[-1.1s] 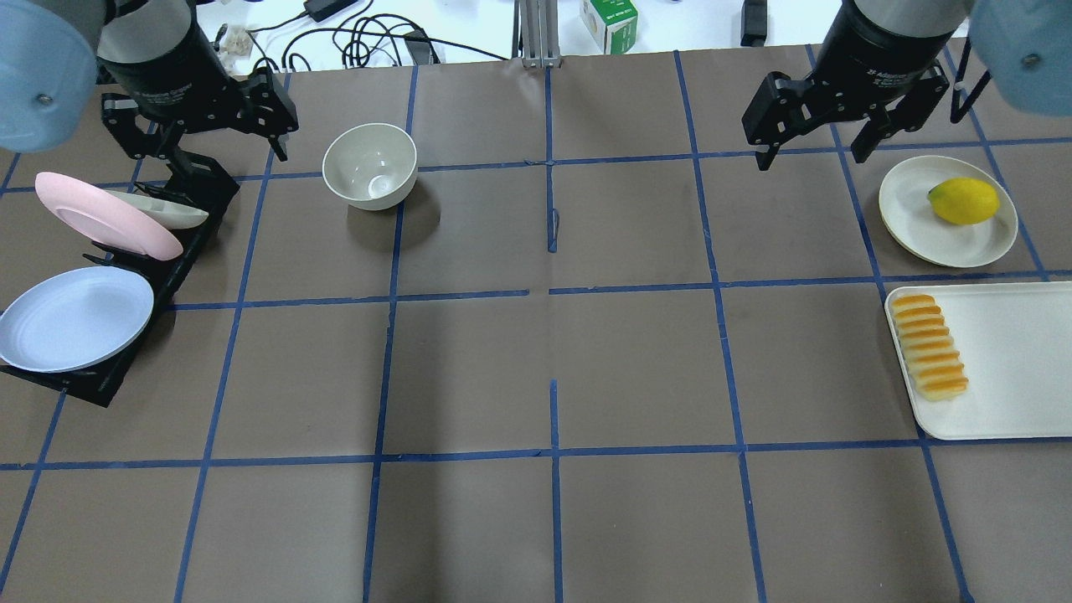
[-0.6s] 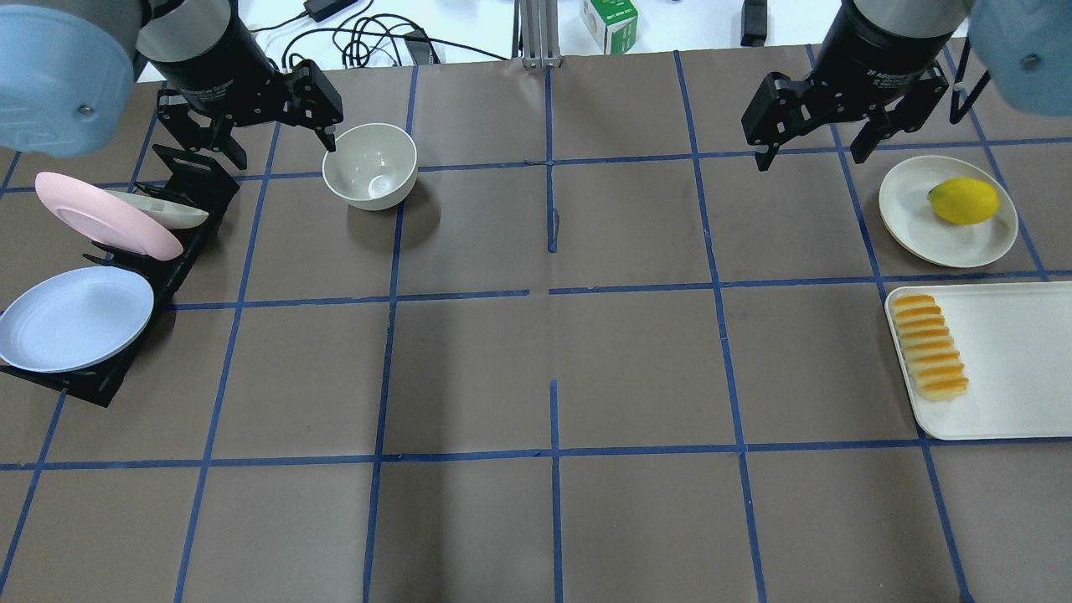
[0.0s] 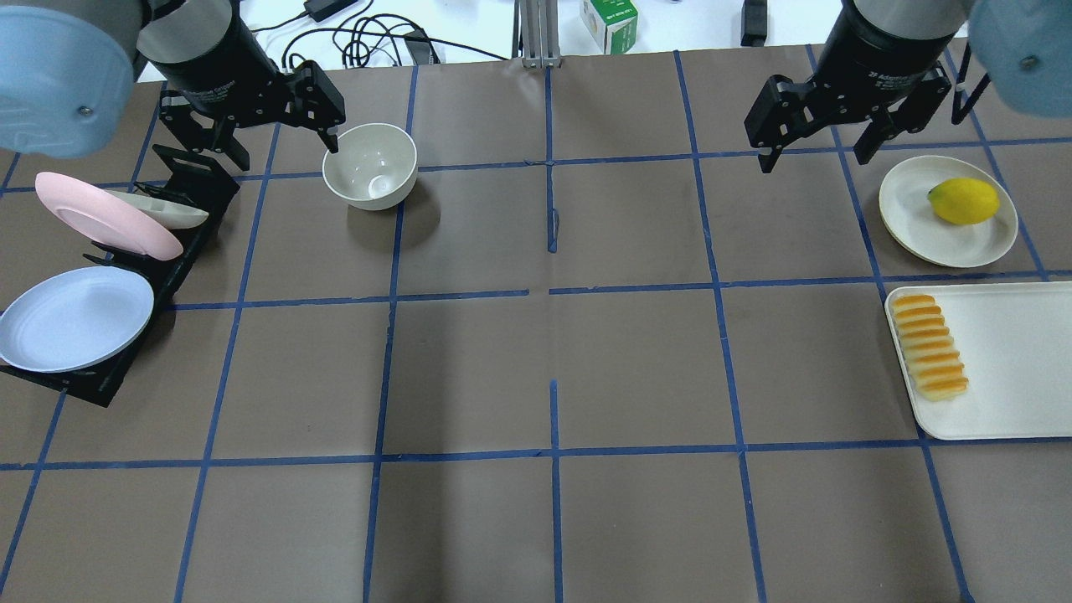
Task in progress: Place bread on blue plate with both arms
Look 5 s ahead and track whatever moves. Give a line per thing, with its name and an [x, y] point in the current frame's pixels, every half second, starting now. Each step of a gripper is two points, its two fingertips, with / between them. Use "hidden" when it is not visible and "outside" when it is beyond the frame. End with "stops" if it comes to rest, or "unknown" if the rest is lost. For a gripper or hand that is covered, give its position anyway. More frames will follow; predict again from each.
blue plate: [75, 318] [75, 318] [75, 318] [75, 318] [75, 318] [75, 318] [74, 318] [71, 316] [66, 308] [105, 289] [269, 233]
ridged bread loaf: [930, 347] [930, 347] [930, 347] [930, 347] [930, 347] [930, 347] [930, 347] [930, 347] [934, 340] [952, 306] [980, 230]
robot's left gripper: [251, 162]/[332, 146] [188, 161]/[270, 138] [23, 225]/[98, 182] outside/[28, 247] outside/[11, 301] outside/[12, 324] outside/[15, 344] outside outside outside [166, 264]/[166, 264]
robot's right gripper: [765, 165]/[854, 158] [732, 162]/[822, 161] [726, 175]/[815, 173] [826, 220]/[909, 224] [911, 296]/[981, 296] [919, 327]/[984, 325] [914, 328]/[979, 326] [902, 342]/[959, 341] [909, 347]/[945, 346] [953, 310]/[959, 310] [982, 231]/[989, 231]

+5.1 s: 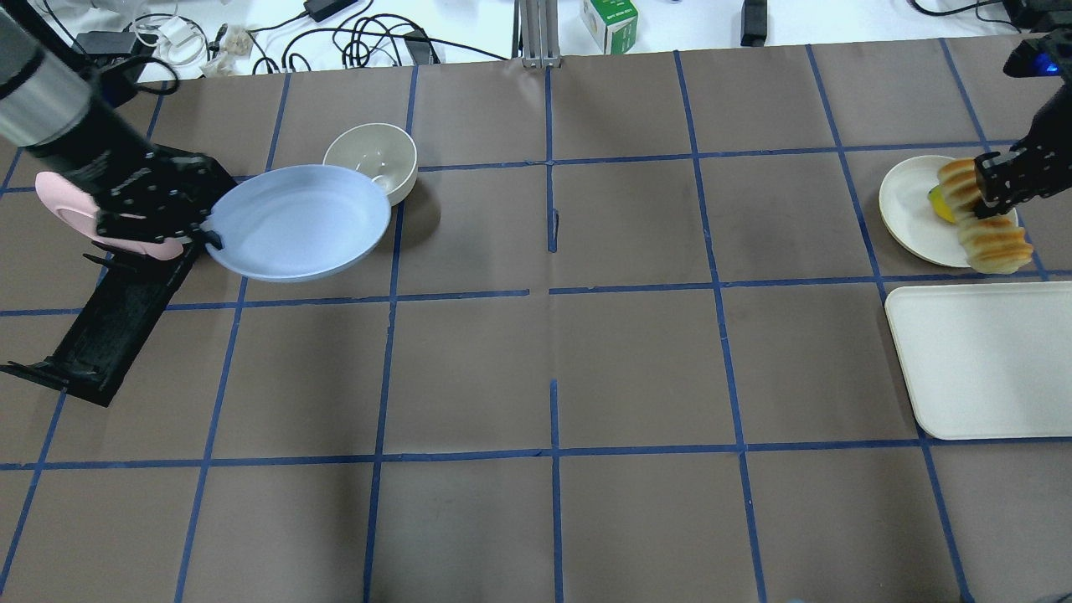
blue plate: [298, 223] [495, 241] [533, 278] [539, 287] stops
ridged bread loaf: [985, 216] [923, 190] [852, 187] [760, 210] [663, 241] [579, 272] [553, 293] stops
robot's left gripper: [209, 251]/[209, 251] [421, 253]/[421, 253] [471, 299]/[471, 299] [456, 278]/[478, 269] [372, 222]/[438, 203] [323, 211]/[401, 196] [308, 199]/[388, 186] stops
robot's right gripper: [980, 219]/[987, 218] [922, 191]/[928, 191] [856, 184]/[863, 184] [762, 207]/[769, 207] [670, 228]/[675, 228] [570, 262]/[576, 263] [543, 287]/[551, 289] [526, 262]/[582, 271] [624, 196]/[693, 198] [701, 172]/[786, 167] [706, 176]/[791, 171]

